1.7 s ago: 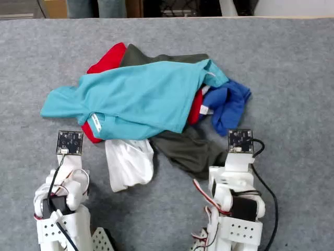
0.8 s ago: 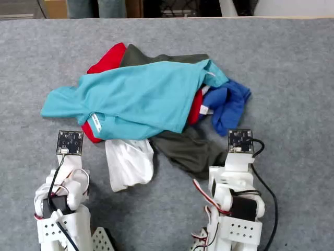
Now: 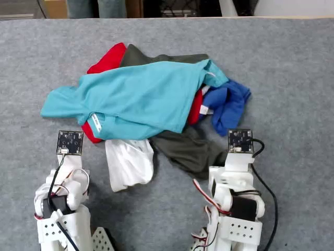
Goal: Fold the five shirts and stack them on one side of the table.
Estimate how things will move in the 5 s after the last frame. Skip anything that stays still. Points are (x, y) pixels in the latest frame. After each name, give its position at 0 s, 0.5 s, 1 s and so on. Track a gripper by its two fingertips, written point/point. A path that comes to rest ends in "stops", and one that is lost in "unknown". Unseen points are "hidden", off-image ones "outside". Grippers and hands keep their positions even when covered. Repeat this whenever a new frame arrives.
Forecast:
turquoise shirt: (138, 99) (138, 99) (138, 99) (138, 99) (138, 99) (138, 99) (138, 99) (138, 99) (138, 100) (140, 99) (150, 96)
right gripper: (225, 177)/(231, 177) (225, 177)/(231, 177) (225, 177)/(231, 177) (223, 177)/(228, 177) (212, 177)/(217, 177) (207, 166)/(215, 165) (210, 146)/(222, 145) (189, 125)/(207, 122) (155, 113)/(173, 106) (139, 109)/(149, 104) (177, 88)/(184, 86)

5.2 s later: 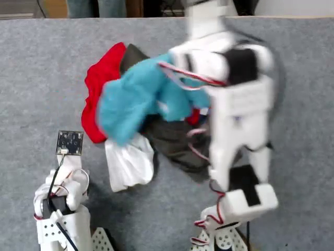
turquoise shirt: (154, 94) (248, 107) (257, 135) (254, 132) stops
dark olive shirt: (171, 111) (171, 111) (171, 111) (171, 111) (170, 110) (113, 100) (68, 93) (68, 95) (56, 94) (44, 99) (38, 100)
red shirt: (130, 96) (130, 96) (130, 96) (130, 96) (131, 95) (115, 89) (100, 84) (94, 85) (78, 82) (65, 78) (61, 78)
white printed shirt: (141, 140) (141, 140) (141, 140) (141, 140) (141, 139) (137, 128) (134, 120) (134, 120) (110, 113) (66, 100) (64, 94)
royal blue shirt: (217, 102) (217, 102) (217, 102) (217, 102) (217, 102) (211, 100) (207, 98) (207, 98) (175, 95) (120, 86) (104, 84)
left gripper: (74, 180)/(79, 180) (75, 180)/(80, 181) (73, 163)/(81, 166) (121, 107)/(153, 117) (128, 109)/(135, 110) (66, 88)/(75, 87) (41, 71)/(57, 67) (146, 104)/(172, 109) (100, 87)/(111, 89) (37, 81)/(43, 79) (64, 79)/(84, 76)
right gripper: (192, 79)/(198, 78) (314, 105)/(318, 108) (297, 170)/(302, 174) (284, 175)/(289, 179) stops

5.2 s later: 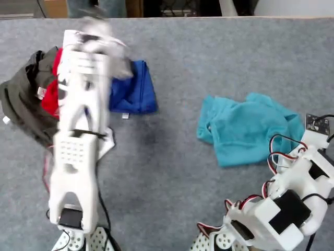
turquoise shirt: (254, 132) (254, 132) (254, 132) (254, 132) (254, 132) (253, 133) (246, 134) (221, 136) (205, 138) (203, 139) (200, 139)
dark olive shirt: (38, 98) (38, 98) hidden hidden (26, 103) (25, 110) (25, 121) stops
red shirt: (62, 79) (62, 80) (60, 80) (58, 78) (58, 80) (51, 87) (38, 98) stops
white printed shirt: (78, 94) (79, 94) (68, 95) (52, 97) (48, 96) (24, 93) (7, 100) (10, 102) stops
royal blue shirt: (112, 87) (109, 82) (69, 80) (9, 78) (5, 84) (2, 65) hidden hidden hidden hidden hidden
left gripper: (102, 77)/(130, 75) (103, 84)/(115, 83) outside outside (47, 95)/(67, 90) (11, 100)/(18, 98) outside outside (11, 121)/(23, 116) (36, 134)/(56, 130) (53, 149)/(78, 143)
right gripper: (284, 175)/(289, 179) (284, 175)/(289, 179) (284, 175)/(289, 179) (284, 175)/(289, 179) (284, 175)/(289, 179) (283, 174)/(288, 178) (272, 161)/(279, 165) (243, 106)/(261, 116) (223, 84)/(246, 94) (215, 112)/(235, 115) (208, 130)/(222, 126)

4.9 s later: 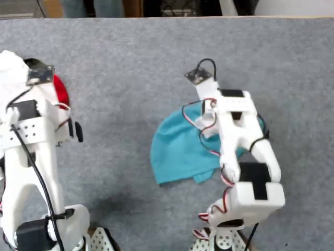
turquoise shirt: (201, 140) (192, 135) (142, 86) (157, 99) (171, 112) (180, 120) (181, 120) (177, 122) (155, 130) (133, 138) (116, 145)
left gripper: (56, 145)/(81, 141) (42, 162)/(63, 149) (34, 168)/(50, 153) (67, 153)/(85, 144) (101, 137)/(120, 136) (126, 128)/(143, 131) (138, 126)/(149, 129) (138, 128)/(144, 130) (92, 143)/(97, 143) (46, 157)/(51, 156) (9, 169)/(14, 167)
right gripper: (210, 135)/(225, 131) (202, 109)/(208, 107) (168, 84)/(174, 82) (202, 117)/(209, 117) (236, 150)/(243, 153) (256, 166)/(264, 170) (255, 156)/(264, 160) (248, 145)/(259, 149) (220, 135)/(231, 136) (192, 124)/(204, 123) (172, 118)/(181, 115)

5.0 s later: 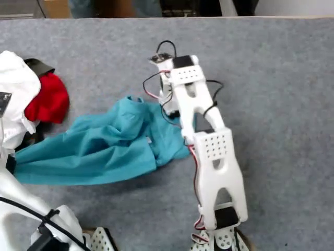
turquoise shirt: (116, 145) (128, 144) (154, 158) (156, 160) (157, 162) (158, 161) (158, 159) (158, 161) (149, 165) (140, 170) (133, 174)
left gripper: (9, 169)/(14, 167) (13, 170)/(17, 167) (34, 164)/(39, 162) (37, 169)/(41, 167) (40, 174)/(45, 172) (45, 178)/(51, 177) (54, 176)/(59, 175) (48, 175)/(53, 175) (33, 172)/(38, 171) (18, 168)/(23, 167) (5, 166)/(10, 165)
right gripper: (172, 118)/(181, 115) (228, 131)/(232, 132) (277, 154)/(280, 157) (216, 137)/(224, 137) (171, 126)/(181, 123) (187, 136)/(192, 134) (213, 156)/(219, 155) (171, 134)/(181, 130) (172, 142)/(180, 138) (172, 150)/(179, 147) (169, 147)/(177, 144)

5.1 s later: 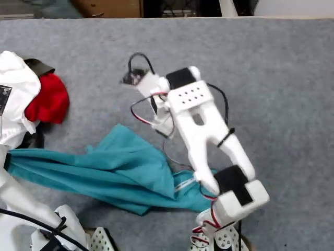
turquoise shirt: (133, 174) (133, 175) (133, 175) (136, 174) (136, 174) (135, 170) (135, 165) stops
left gripper: (4, 167)/(8, 166) (6, 169)/(10, 168) (6, 169)/(11, 168) (31, 166)/(37, 165) (33, 166)/(39, 165) (41, 162)/(46, 161) (50, 157)/(56, 157) stops
right gripper: (166, 138)/(176, 134) (136, 143)/(141, 141) (143, 140)/(148, 138) (163, 119)/(169, 117) (142, 135)/(148, 132) (151, 127)/(157, 124) (166, 108)/(174, 105) (153, 106)/(165, 102) (141, 110)/(151, 106) (140, 109)/(149, 105) (141, 118)/(147, 116)

